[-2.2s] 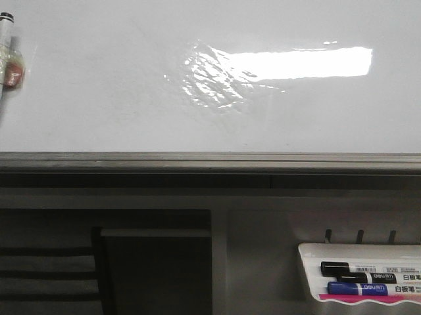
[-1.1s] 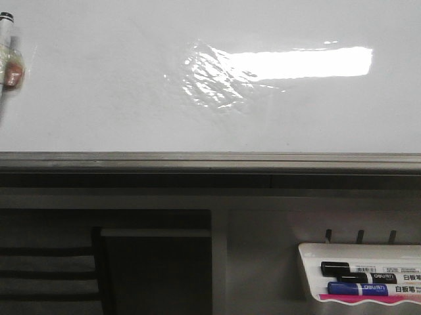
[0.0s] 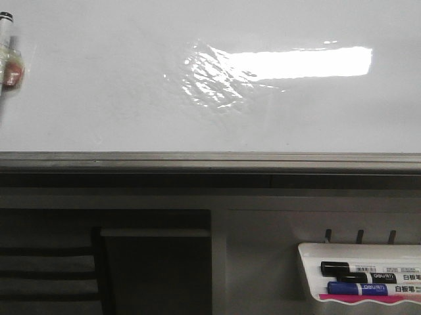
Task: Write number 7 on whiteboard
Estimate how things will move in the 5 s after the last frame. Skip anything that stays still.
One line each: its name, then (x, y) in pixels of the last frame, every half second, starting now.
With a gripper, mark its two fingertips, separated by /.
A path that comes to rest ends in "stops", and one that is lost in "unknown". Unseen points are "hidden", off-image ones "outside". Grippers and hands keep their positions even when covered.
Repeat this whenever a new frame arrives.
black whiteboard marker with taped red magnet: (4, 64) (4, 64) (4, 64) (4, 64) (4, 64) (4, 64) (4, 64) (8, 67) (21, 66) (72, 57) (172, 56)
left gripper: outside outside outside outside outside (13, 102)/(5, 73) (9, 102)/(9, 77) (7, 107)/(11, 78) (7, 104)/(6, 72) (37, 95)/(37, 72) (117, 114)/(129, 84)

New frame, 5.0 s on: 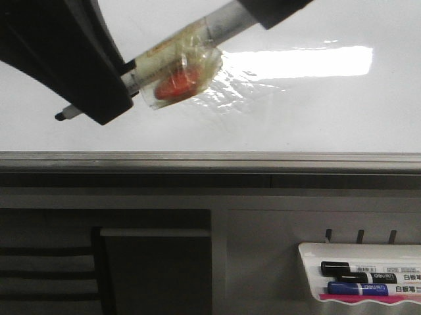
black whiteboard marker with taped red magnet: (172, 56) (179, 54) (183, 51) (235, 35) (286, 18) (321, 16) (275, 29) (253, 46) (273, 60) (286, 83) (270, 87)
left gripper: (117, 114)/(129, 84) (124, 109)/(135, 79) (128, 105)/(138, 76) outside outside outside outside outside outside outside outside
right gripper: (255, 14)/(270, 18) (222, 37)/(240, 41) (214, 49)/(234, 50) (270, 31)/(287, 32) (325, 14)/(341, 14) (356, 10)/(373, 12) (292, 21)/(315, 30) (267, 39)/(289, 46) (286, 53)/(308, 58) (300, 75)/(322, 80) (289, 81)/(310, 83)

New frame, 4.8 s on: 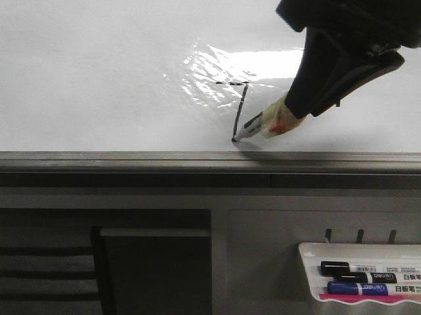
black whiteboard marker with taped red magnet: (278, 117) (258, 41) (251, 32) (256, 33) (259, 33) (261, 36) (179, 35) (30, 47) (1, 64) (1, 68) (1, 68)
left gripper: outside (14, 43)/(39, 21) (204, 77)/(204, 46) (224, 98)/(219, 47) (228, 93)/(225, 49) (229, 90)/(229, 51) (204, 79)/(207, 43) outside (0, 89)/(3, 62) (0, 100)/(4, 66) outside
right gripper: (292, 109)/(315, 112) (284, 39)/(301, 39) (288, 28)/(305, 29) (290, 30)/(307, 31) (294, 33)/(311, 34) (298, 40)/(316, 38) (333, 5)/(349, 4) outside outside outside outside

